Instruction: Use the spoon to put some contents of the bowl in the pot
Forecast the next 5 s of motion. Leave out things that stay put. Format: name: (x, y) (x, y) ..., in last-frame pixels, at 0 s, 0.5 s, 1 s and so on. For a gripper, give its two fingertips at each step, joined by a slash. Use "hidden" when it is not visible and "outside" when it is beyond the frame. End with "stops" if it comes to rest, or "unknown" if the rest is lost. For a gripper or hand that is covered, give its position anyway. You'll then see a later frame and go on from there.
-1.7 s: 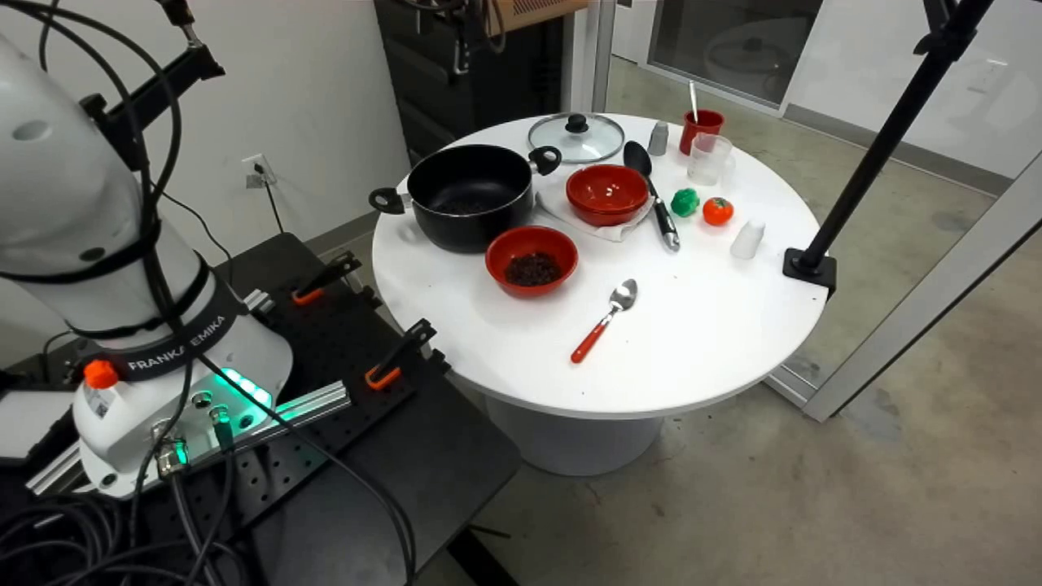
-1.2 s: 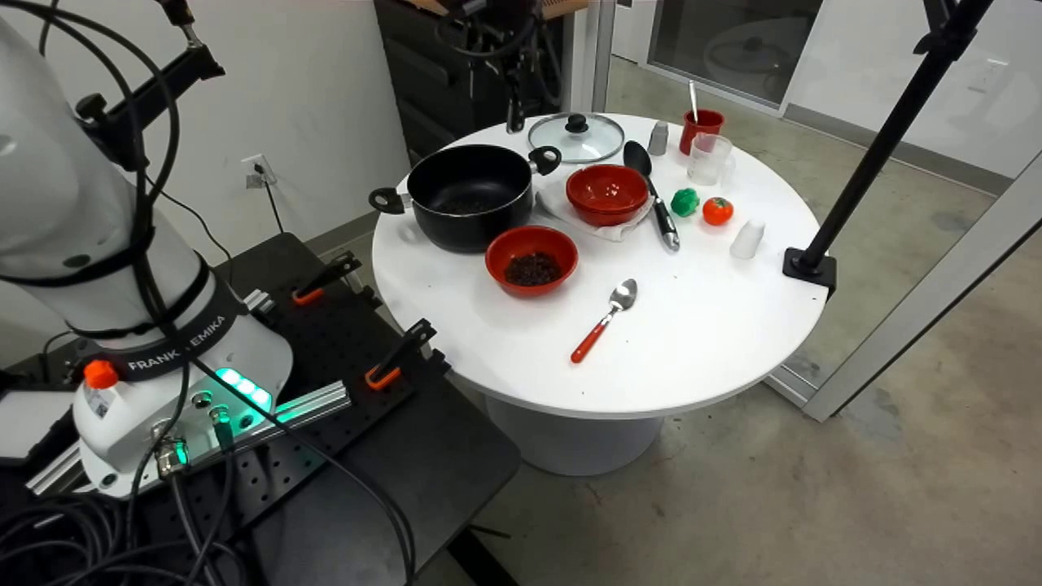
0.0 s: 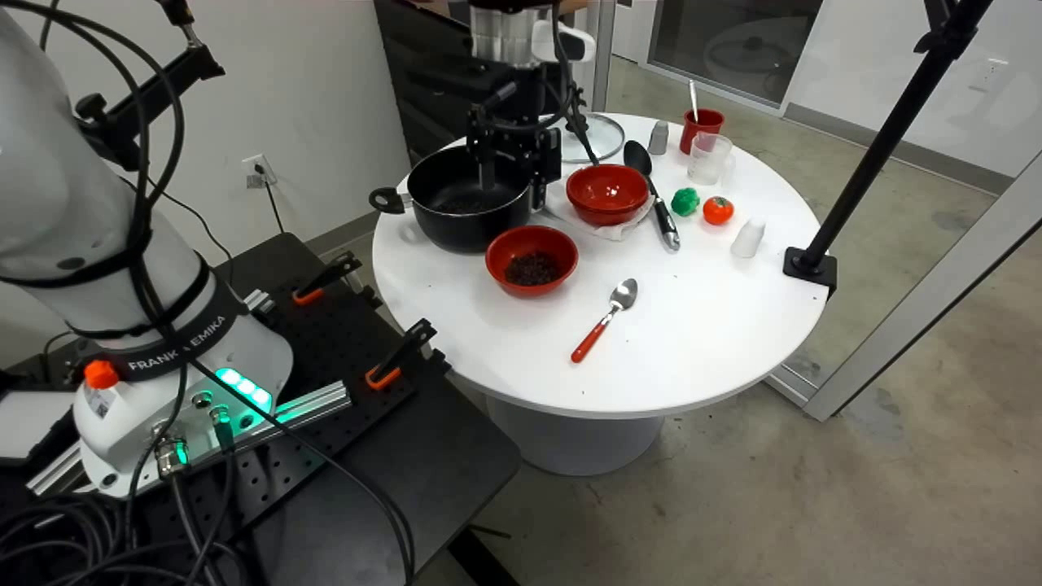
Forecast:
gripper: (536, 211)/(491, 192) (536, 225)/(492, 210) (558, 264)/(517, 240) (610, 296)/(561, 275) (617, 291)/(571, 268) (643, 279)/(589, 271) (641, 291)/(588, 282) (626, 312)/(576, 302) (614, 333)/(564, 318) stops

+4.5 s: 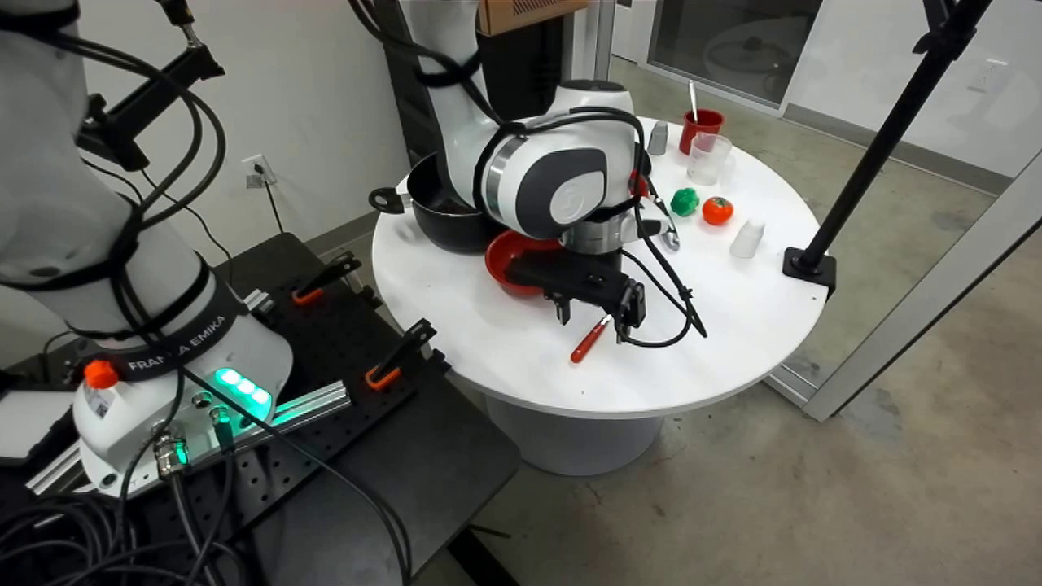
metal spoon with red handle: (604, 321) (604, 321) (604, 321) (604, 321) (604, 320) (603, 318) (609, 310) (622, 278) (612, 252) (581, 236) (550, 220)
gripper: (618, 339)/(567, 322) (615, 340)/(565, 325) (604, 349)/(555, 331) (592, 357)/(551, 336) (591, 358)/(561, 342) (583, 351)/(573, 346) (588, 346)/(579, 340) (596, 321)/(587, 315) (626, 262)/(616, 257) (597, 232)/(586, 229) (546, 244)/(534, 243)

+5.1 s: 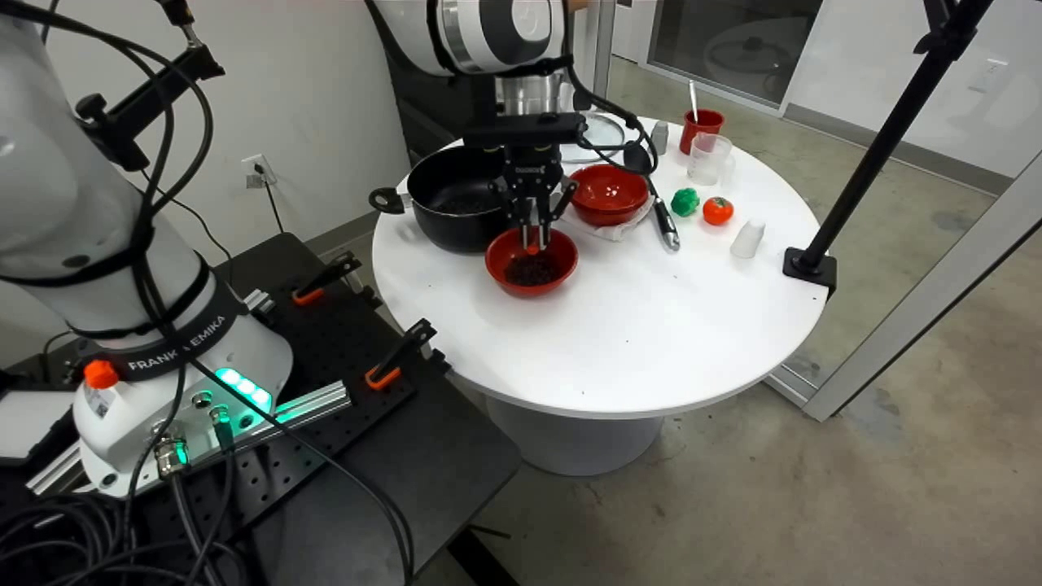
metal spoon with red handle: (545, 218) (545, 227) (545, 235) (545, 240) (543, 238) (545, 234) (540, 230) (529, 224) stops
gripper: (544, 247)/(532, 247) (547, 275)/(535, 276) (563, 276)/(551, 279) (562, 266)/(551, 271) (559, 266)/(548, 272) (571, 257)/(560, 264) (565, 255)/(555, 263) (558, 245)/(549, 253) (562, 252)/(553, 260) (563, 255)/(554, 263) (559, 243)/(550, 251)

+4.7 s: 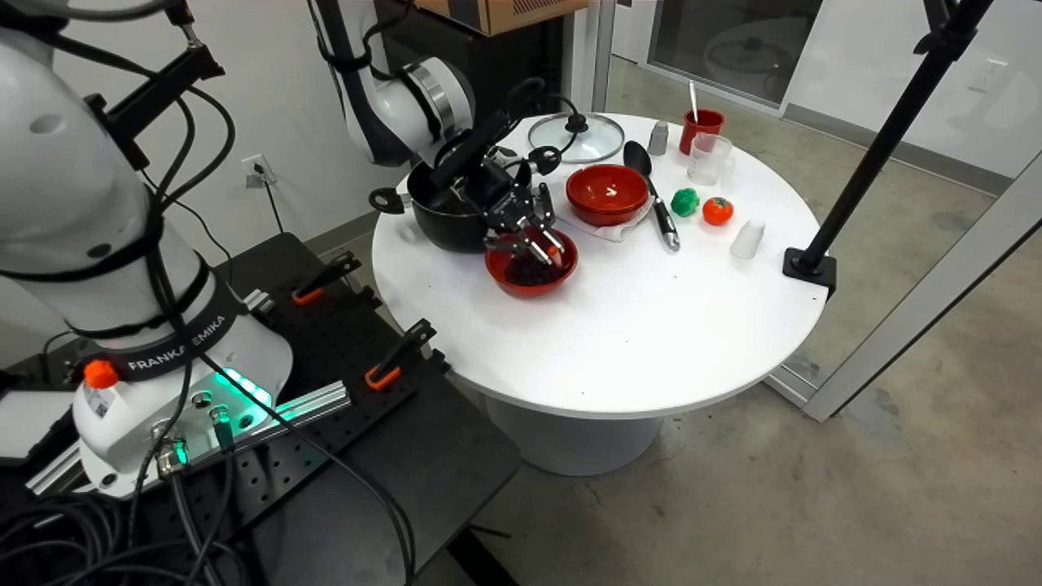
metal spoon with red handle: (532, 231) (524, 224) (524, 219) (527, 221) (522, 224) (517, 227) (519, 233) (528, 246) (532, 261) (529, 265) (524, 266)
gripper: (563, 250)/(554, 258) (555, 238)/(547, 246) (558, 231)/(551, 241) (562, 232)/(555, 242) (558, 237)/(551, 246) (551, 237)/(544, 246) (550, 242)/(543, 251) (556, 271)/(547, 278) (554, 286)/(544, 291) (550, 286)/(539, 291) (542, 288)/(531, 291)

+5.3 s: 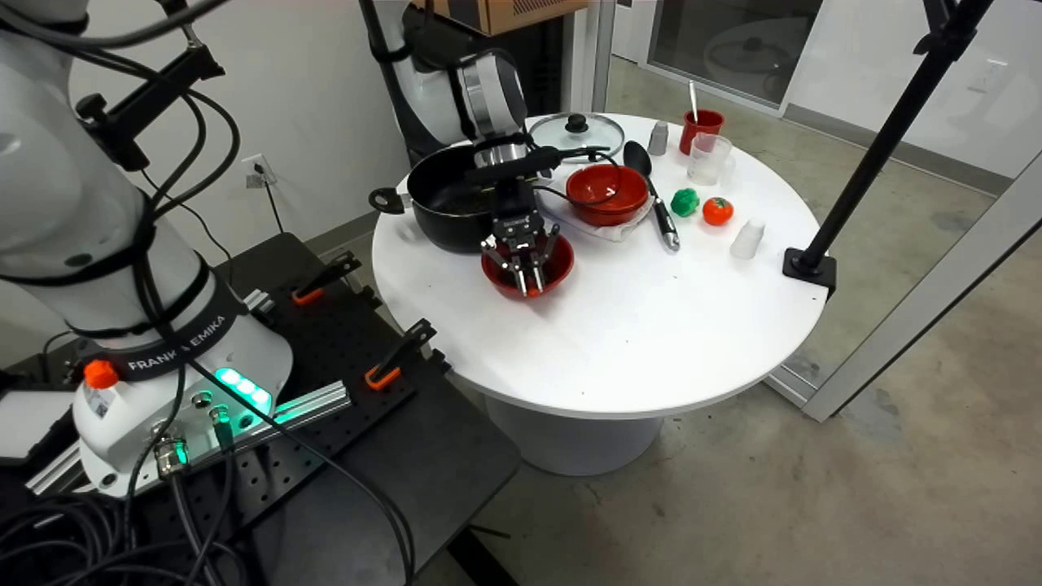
metal spoon with red handle: (524, 267) (531, 271) (534, 270) (531, 268) (532, 271) (534, 277) (537, 272) (542, 254) (543, 228) (535, 203) (520, 182)
gripper: (542, 291)/(531, 294) (544, 299)/(532, 300) (546, 297)/(535, 298) (540, 292)/(529, 294) (541, 296)/(530, 298) (542, 307)/(531, 308) (542, 297)/(530, 298) (548, 279)/(536, 280) (550, 255)/(539, 256) (549, 231)/(537, 233) (537, 204)/(526, 207)

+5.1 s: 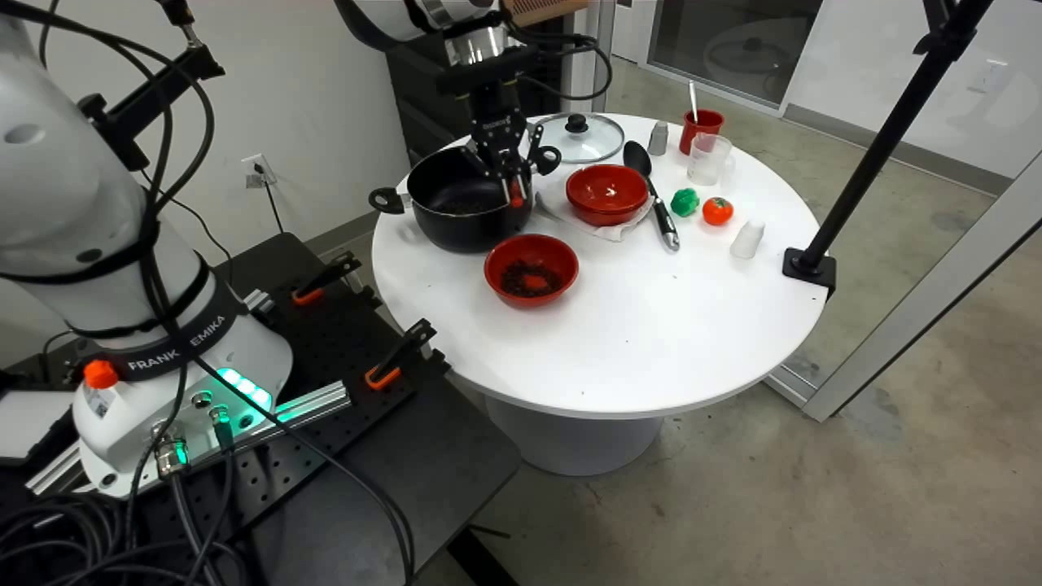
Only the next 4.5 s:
metal spoon with red handle: (516, 176) (471, 171) (451, 176) (461, 179) (473, 183) (520, 199) (597, 238) (635, 270) (651, 279) (642, 286)
gripper: (524, 198)/(513, 201) (463, 191)/(453, 195) (449, 191)/(441, 197) (455, 197)/(448, 203) (462, 201)/(454, 205) (508, 229)/(499, 229) (583, 271)/(572, 268) (635, 312)/(624, 309) (640, 311)/(629, 309) (631, 318)/(621, 316)

